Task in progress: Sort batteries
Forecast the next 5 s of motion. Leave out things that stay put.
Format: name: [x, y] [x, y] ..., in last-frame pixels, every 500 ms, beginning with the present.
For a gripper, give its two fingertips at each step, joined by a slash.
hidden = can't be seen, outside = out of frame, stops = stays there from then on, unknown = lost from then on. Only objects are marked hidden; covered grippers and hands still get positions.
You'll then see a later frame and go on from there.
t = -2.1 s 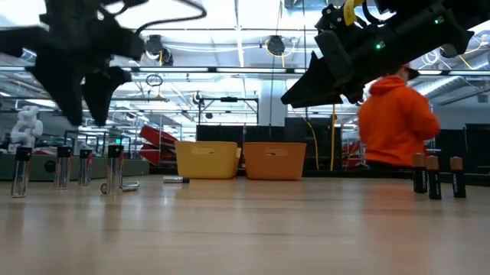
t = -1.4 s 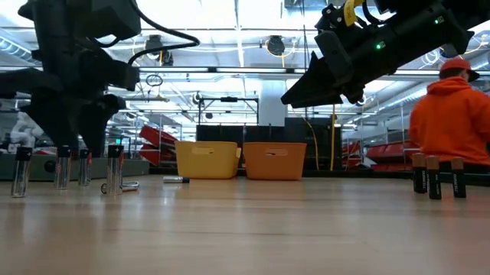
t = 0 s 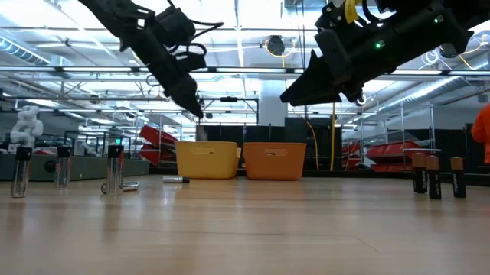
robot's left gripper: [200, 113]/[202, 116] [159, 114]/[147, 107] [139, 122]/[128, 119] [126, 159]/[112, 161] [116, 173]/[113, 174] [165, 131]/[164, 131] [203, 110]/[204, 113] [179, 112]/[172, 107] [121, 103]/[102, 94] [77, 138]/[56, 137] [74, 170]/[52, 173]

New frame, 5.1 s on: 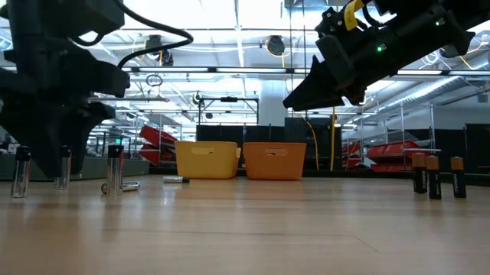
silver and black battery: [63, 167] [124, 140] [207, 107] hidden hidden hidden hidden hidden hidden hidden hidden
silver and black battery: [115, 170] [115, 170] [115, 170] [115, 170] [115, 170] [115, 169] [118, 169] [168, 122] [203, 78] hidden hidden
robot's left gripper: [75, 175]/[55, 178] [129, 153]/[125, 155] [208, 104]/[209, 106] [205, 92]/[203, 96] [154, 112]/[133, 103] [130, 160]/[97, 164] [133, 172]/[114, 176] [167, 134]/[164, 135] [208, 66]/[209, 69] [208, 79]/[213, 91] [126, 94]/[107, 72]

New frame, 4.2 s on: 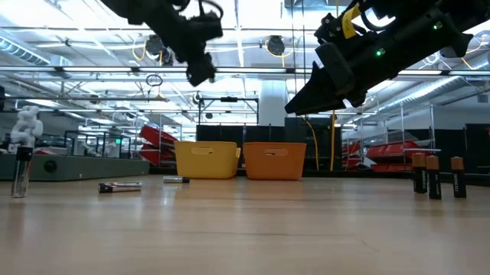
silver and black battery: [21, 172] [21, 172] [21, 172] [23, 171] [33, 166] [42, 161] hidden hidden [217, 66] hidden hidden
robot's left gripper: [212, 71]/[214, 74] [205, 83]/[206, 95] [80, 107]/[51, 86] outside [40, 178]/outside [30, 189]/[24, 190] [185, 19]/[185, 21] [211, 41]/[211, 42] [222, 63]/[224, 67] [206, 92]/[206, 94] [203, 107]/[199, 112]
robot's right gripper: [287, 110]/[296, 112] [288, 110]/[297, 112] [288, 110]/[297, 112] [288, 109]/[296, 112] [288, 109]/[297, 112] [288, 109]/[296, 112] [288, 109]/[296, 112] [285, 106]/[293, 109] [286, 108]/[294, 111] [285, 108]/[293, 112] [298, 111]/[300, 115]

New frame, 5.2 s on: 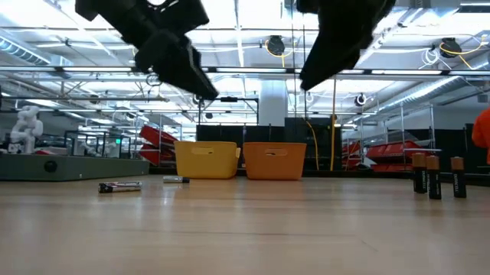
black and copper battery: [420, 173] [420, 173] [420, 173] [420, 173] [420, 173] [376, 167] [278, 117] hidden hidden hidden hidden
robot's left gripper: [218, 95]/[214, 99] [225, 94]/[225, 97] [202, 91]/[202, 92] [189, 83]/[188, 84] [186, 89]/[185, 90] [186, 89]/[185, 90] [187, 90]/[187, 91] [185, 94]/[185, 95] [185, 91]/[179, 89] stops
robot's right gripper: [303, 82]/[303, 90] [377, 96]/[377, 101] [435, 132]/[435, 132] [424, 162]/[428, 158] [414, 176]/[417, 174] [375, 170]/[376, 170] [276, 115]/[278, 116] [275, 86]/[280, 92] [317, 94]/[315, 102] [383, 129]/[373, 128] [428, 149]/[408, 144]

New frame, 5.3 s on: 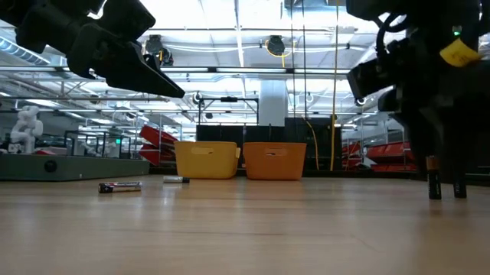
black and copper battery: [433, 177] [439, 179] [333, 144] [269, 123] hidden hidden hidden hidden hidden hidden hidden
black and copper battery: [459, 177] [459, 177] [459, 177] [459, 177] [459, 177] [459, 177] [459, 177] [419, 172] [368, 165] hidden hidden
robot's left gripper: [184, 94]/[178, 93] [184, 94]/[178, 93] [185, 92]/[179, 91] [184, 93]/[178, 91] [181, 100]/[175, 98] [179, 102]/[172, 99] [179, 102]/[172, 99] [178, 103]/[172, 100] [179, 102]/[172, 100] [181, 100]/[174, 98] [182, 98]/[175, 96]
robot's right gripper: [449, 179]/[427, 171] [443, 194]/[440, 194] [298, 163]/[298, 162] [264, 128]/[268, 127] [289, 123]/[291, 123] [389, 161]/[391, 162] [434, 161]/[439, 160] [456, 192]/[461, 190] [458, 194]/[459, 194] [294, 121]/[295, 121] [273, 85]/[276, 84]

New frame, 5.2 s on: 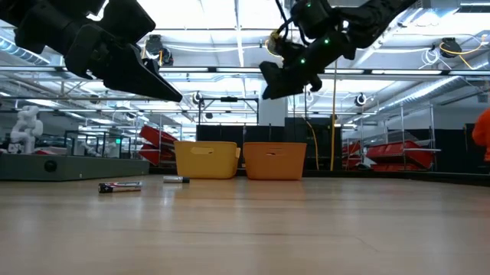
black and copper battery: hidden hidden hidden hidden hidden hidden [485, 170] [347, 92] hidden hidden hidden
robot's left gripper: [182, 98]/[175, 96] [181, 100]/[174, 98] [182, 97]/[176, 94] [181, 99]/[175, 96] [181, 99]/[175, 96] [181, 99]/[175, 96] [181, 98]/[176, 95] [184, 94]/[178, 91] [193, 79]/[189, 78] stops
robot's right gripper: [265, 97]/[271, 97] [290, 96]/[292, 106] [440, 115]/[437, 125] [451, 123]/[453, 128] outside outside [487, 187]/[487, 187] [347, 98]/[347, 97] [342, 78]/[343, 77] [284, 62]/[285, 62] [266, 90]/[273, 94]

